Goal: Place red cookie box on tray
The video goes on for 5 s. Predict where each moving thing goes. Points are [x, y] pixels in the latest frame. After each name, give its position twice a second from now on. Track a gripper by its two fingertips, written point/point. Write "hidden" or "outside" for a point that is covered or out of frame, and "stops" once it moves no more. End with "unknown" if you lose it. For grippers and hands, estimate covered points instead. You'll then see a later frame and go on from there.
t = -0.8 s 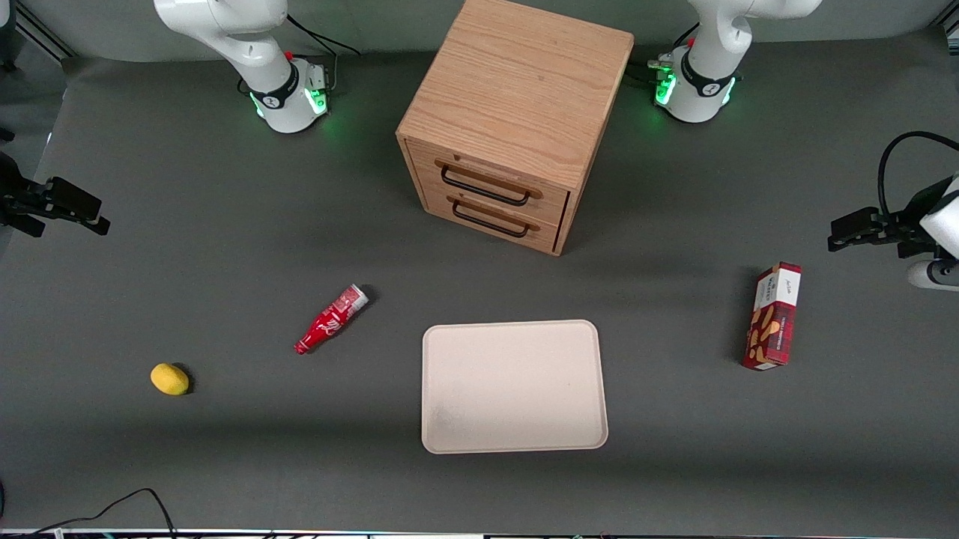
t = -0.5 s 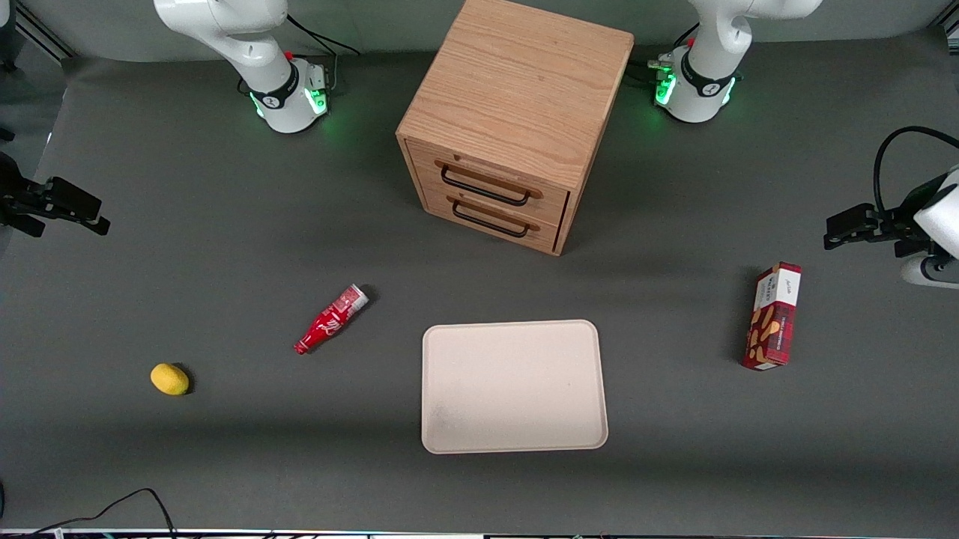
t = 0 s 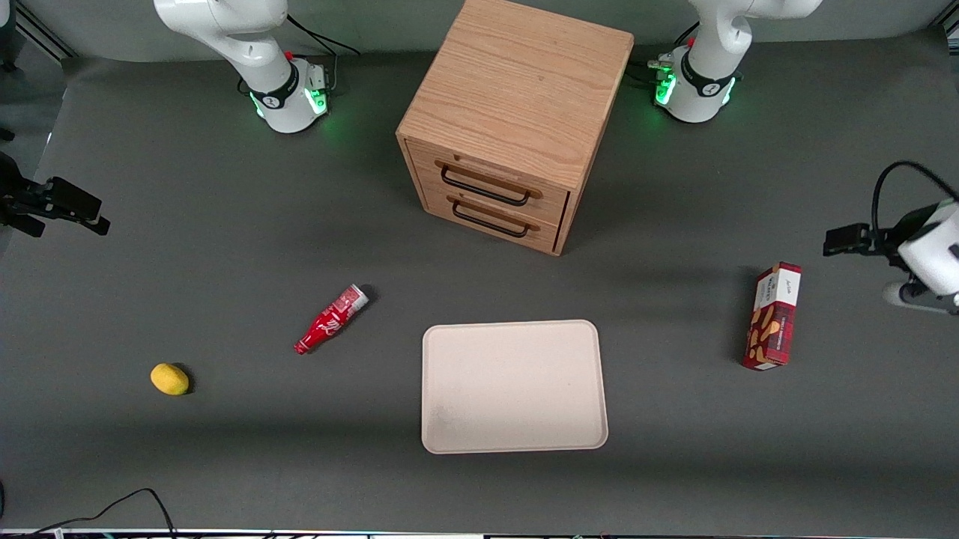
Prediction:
red cookie box: [772, 316] [772, 316] [772, 316] [772, 316] [771, 316] [769, 316] [775, 311] [813, 289] [802, 282] [678, 323] [610, 356]
gripper: [827, 252]/[888, 260] [806, 297]/[859, 309] [773, 309]/[818, 321] [758, 309]/[801, 321] [757, 311]/[791, 320] [765, 315]/[778, 319] [764, 314]/[777, 318] [812, 288]/[828, 294] [839, 265]/[857, 272] [680, 317]/[697, 320] [576, 363]/[591, 365]

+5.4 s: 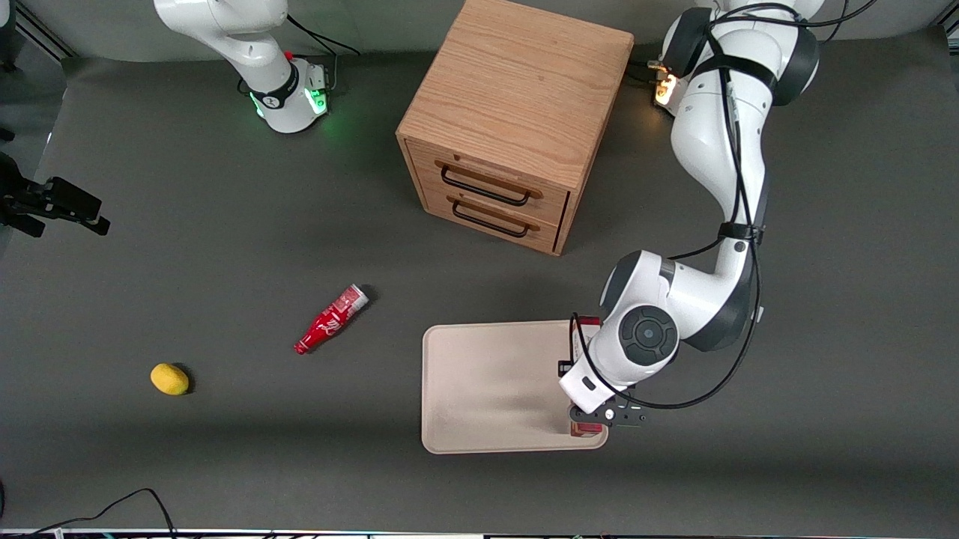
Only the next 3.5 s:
gripper: [580, 379]/[594, 380] [578, 388]/[592, 389] [569, 392]/[601, 393] [564, 391]/[609, 393] [584, 354]/[634, 357] [692, 314]/[754, 322] [822, 262]/[888, 267] [849, 220]/[916, 224]

